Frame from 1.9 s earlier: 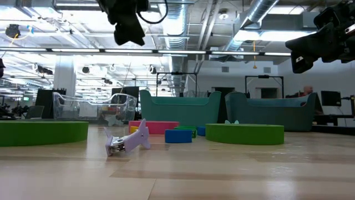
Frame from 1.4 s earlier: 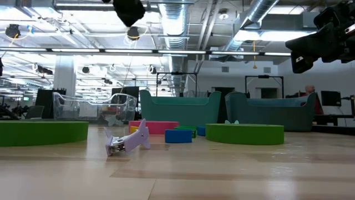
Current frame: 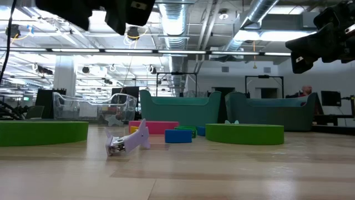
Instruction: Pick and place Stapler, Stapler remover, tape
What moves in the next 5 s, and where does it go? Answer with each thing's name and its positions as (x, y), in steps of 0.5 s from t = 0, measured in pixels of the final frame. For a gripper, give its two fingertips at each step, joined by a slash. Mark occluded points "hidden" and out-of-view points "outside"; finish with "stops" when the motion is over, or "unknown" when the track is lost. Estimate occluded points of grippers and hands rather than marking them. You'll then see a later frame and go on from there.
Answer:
lavender staple remover: (128, 141) (128, 141) (128, 141) (128, 141) (128, 141) (128, 141) (128, 141) (128, 141) (129, 140) (132, 128) (142, 87)
robot's left gripper: (120, 31)/(88, 26) (109, 37)/(55, 40) (127, 37)/(80, 35) (134, 40)/(92, 37) (117, 94)/(73, 97) (122, 101)/(80, 109) (126, 130)/(88, 140) (117, 133)/(101, 137) (111, 134)/(106, 135) (110, 130)/(110, 130) (132, 78)/(132, 78)

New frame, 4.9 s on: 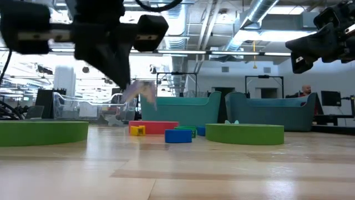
lavender staple remover: (140, 92) (151, 64) (154, 59) (145, 67) (132, 73) (121, 80) (106, 97) (92, 110) (82, 121) stops
robot's left gripper: (128, 87)/(127, 87) (141, 60)/(141, 60) (149, 56)/(149, 56) (140, 66)/(140, 66) (128, 72)/(128, 72) (118, 76)/(118, 76) (101, 96)/(101, 96) (98, 99)/(100, 99) (101, 91)/(106, 92) (110, 76)/(114, 75) (125, 58)/(127, 55)

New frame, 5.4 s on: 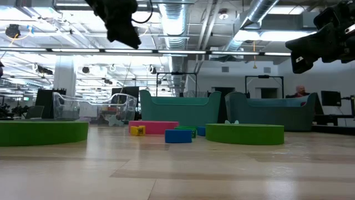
robot's left gripper: (138, 48)/(140, 44) (151, 49)/(151, 44) (152, 46)/(153, 40) (153, 39)/(151, 33) (143, 37)/(133, 33) (112, 61)/(94, 57) (95, 91)/(79, 87) (84, 109)/(61, 104) (77, 111)/(52, 105) (70, 127)/(47, 128) (73, 126)/(52, 128)

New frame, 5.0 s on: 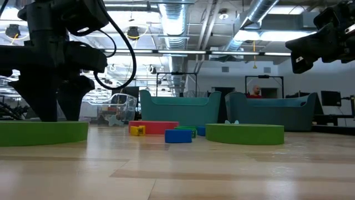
green tape roll: (39, 133) (39, 133) (40, 132) (42, 117) (59, 87) (86, 48) (114, 8) hidden (177, 0) stops
robot's left gripper: (73, 126)/(52, 128) (69, 127)/(57, 128) (66, 127)/(60, 127) (63, 123)/(57, 122) (80, 98)/(75, 96) (112, 42)/(109, 36) (127, 4)/outside outside outside outside outside

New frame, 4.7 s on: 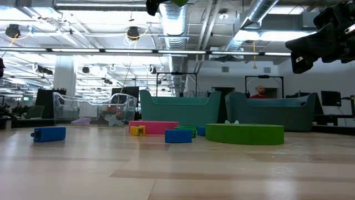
robot's right gripper: (287, 44)/(287, 44) (288, 16)/(288, 16) (286, 6)/(286, 6) outside outside outside outside outside outside outside outside

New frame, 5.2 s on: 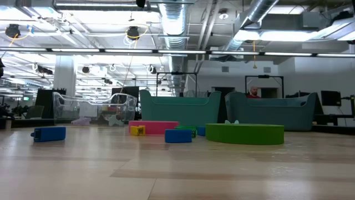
green tape roll: hidden hidden (190, 3) (207, 20) (230, 45) (247, 64) (254, 77) (257, 83) hidden hidden hidden
robot's right gripper: outside outside outside (198, 5)/(199, 10) (219, 46)/(221, 48) (234, 62)/(237, 63) (240, 79)/(243, 80) (243, 85)/(246, 85) (241, 102)/(244, 102) (239, 104)/(245, 104) (237, 101)/(247, 102)

